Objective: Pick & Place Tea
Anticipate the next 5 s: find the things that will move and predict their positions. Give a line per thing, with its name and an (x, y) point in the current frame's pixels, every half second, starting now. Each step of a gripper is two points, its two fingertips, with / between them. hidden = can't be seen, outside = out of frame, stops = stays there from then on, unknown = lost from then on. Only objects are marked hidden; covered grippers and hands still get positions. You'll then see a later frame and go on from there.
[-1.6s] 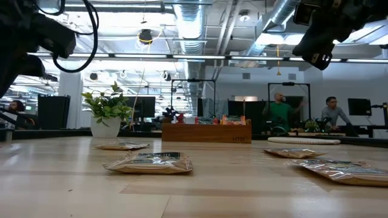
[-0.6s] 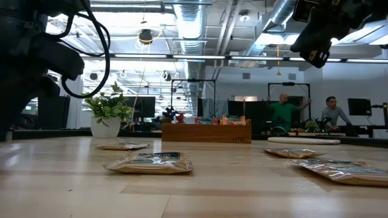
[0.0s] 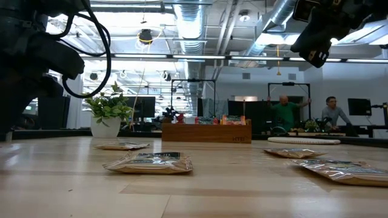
red tea packet: hidden hidden hidden hidden hidden hidden (1, 135) (58, 93) (162, 59) (194, 66) (209, 69)
robot's left gripper: outside outside outside outside outside outside (9, 124)/(9, 124) (79, 70)/(79, 70) (163, 39)/(163, 39) (201, 46)/(201, 46) (210, 47)/(210, 47)
robot's right gripper: (293, 50)/(293, 51) (293, 50)/(293, 51) (292, 50)/(292, 50) (292, 50)/(292, 50) (292, 50)/(292, 50) (292, 50)/(292, 50) (292, 50)/(292, 50) (292, 50)/(292, 50) (267, 33)/(266, 35) (225, 45)/(225, 52) (213, 46)/(215, 55)

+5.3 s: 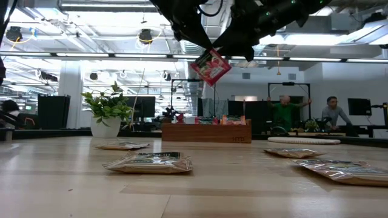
red tea packet: (211, 67) (213, 66) (216, 63) (218, 62) (218, 61) (218, 62) (219, 62) (204, 80) (202, 92) (204, 104) (203, 108)
robot's left gripper: (212, 45)/(212, 45) (211, 48)/(211, 48) (214, 45)/(214, 45) (216, 42)/(216, 42) (216, 42)/(216, 42) (217, 41)/(217, 41) (214, 44)/(215, 43) (168, 67)/(169, 67) (140, 85)/(141, 85) stops
robot's right gripper: (213, 47)/(215, 55) (214, 48)/(215, 56) (214, 49)/(215, 56) (214, 50)/(215, 54) (213, 49)/(214, 52) (214, 50)/(214, 50) (214, 52)/(214, 52) (204, 69)/(204, 69) (202, 92)/(202, 92) (206, 98)/(206, 98) (202, 95)/(202, 95)

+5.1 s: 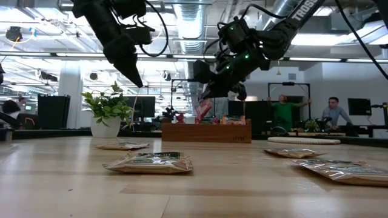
red tea packet: (203, 108) (202, 108) (202, 111) (202, 125) stops
robot's left gripper: (142, 86)/(142, 86) (141, 87)/(141, 87) (141, 87)/(141, 87) (141, 87)/(141, 87) (136, 89)/(136, 89) (131, 91)/(131, 89) stops
robot's right gripper: (202, 97)/(203, 97) (203, 97)/(203, 97) (202, 97)/(203, 97) (200, 96)/(204, 98) (200, 73)/(203, 76) (267, 76)/(266, 80) (292, 139)/(290, 140) (301, 150)/(298, 150) (302, 134)/(299, 135) (301, 145)/(299, 146) (301, 145)/(299, 146)

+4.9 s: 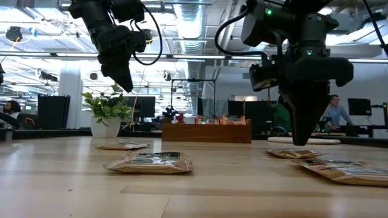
tan tea packet: (296, 154) (296, 153) (295, 153) (293, 154) (292, 154) (291, 153) (287, 152) (288, 151) (293, 147) (290, 147) (288, 145)
robot's left gripper: (131, 91)/(132, 89) (131, 91)/(132, 89) (132, 91)/(133, 88) (132, 90)/(133, 88) (133, 90)/(134, 88) (135, 89)/(136, 87) (136, 89)/(137, 86) (139, 88)/(140, 85) (140, 99)/(141, 97) stops
robot's right gripper: (301, 145)/(299, 146) (304, 151)/(302, 151) (305, 153)/(304, 153) (306, 150)/(305, 151) (301, 147)/(300, 149) (303, 154)/(302, 154) (313, 162)/(312, 162) (308, 160)/(308, 160) (302, 138)/(302, 138) (309, 150)/(309, 149) (309, 156)/(309, 156)

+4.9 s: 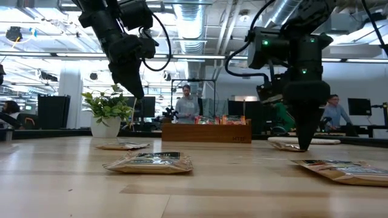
tan tea packet: (288, 146) (289, 144) (264, 104) (239, 65) (218, 31) (214, 25) (213, 28) (211, 31) (208, 32) (203, 38) (193, 62)
robot's left gripper: (142, 98)/(143, 96) (142, 98)/(143, 96) (156, 87)/(156, 82) (188, 44)/(189, 35) (198, 26)/(200, 15) (203, 14)/(205, 3) (217, 22)/(220, 11) (214, 29)/(218, 20) (214, 29)/(216, 26) (212, 33)/(212, 33) (201, 55)/(201, 55)
robot's right gripper: (309, 156)/(309, 156) (308, 155)/(308, 155) (303, 130)/(303, 130) (248, 73)/(248, 73) (225, 44)/(225, 44) (222, 40)/(222, 40) (221, 41)/(221, 41) (222, 44)/(222, 44) (220, 42)/(220, 42) (222, 44)/(222, 44) (273, 77)/(273, 77)

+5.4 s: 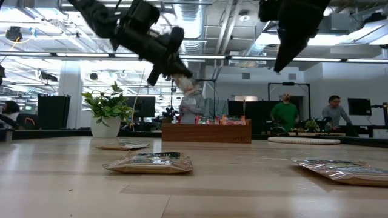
tan tea packet: (185, 84) (178, 98) (184, 104) (180, 113) (180, 113) (180, 113) (180, 116) (180, 118) (180, 120) stops
robot's left gripper: (192, 74)/(192, 74) (180, 86)/(180, 86) (186, 95)/(186, 95) (182, 104)/(182, 104) (183, 104)/(183, 104) (183, 104)/(183, 103) (187, 105)/(188, 104) (188, 104)/(189, 102) (190, 106)/(191, 106) (187, 108)/(188, 108) (181, 115)/(182, 115)
robot's right gripper: (277, 73)/(277, 73) (262, 63)/(262, 63) (260, 63)/(260, 63) (260, 64)/(260, 64) (259, 64)/(259, 64) (256, 62)/(256, 62) stops

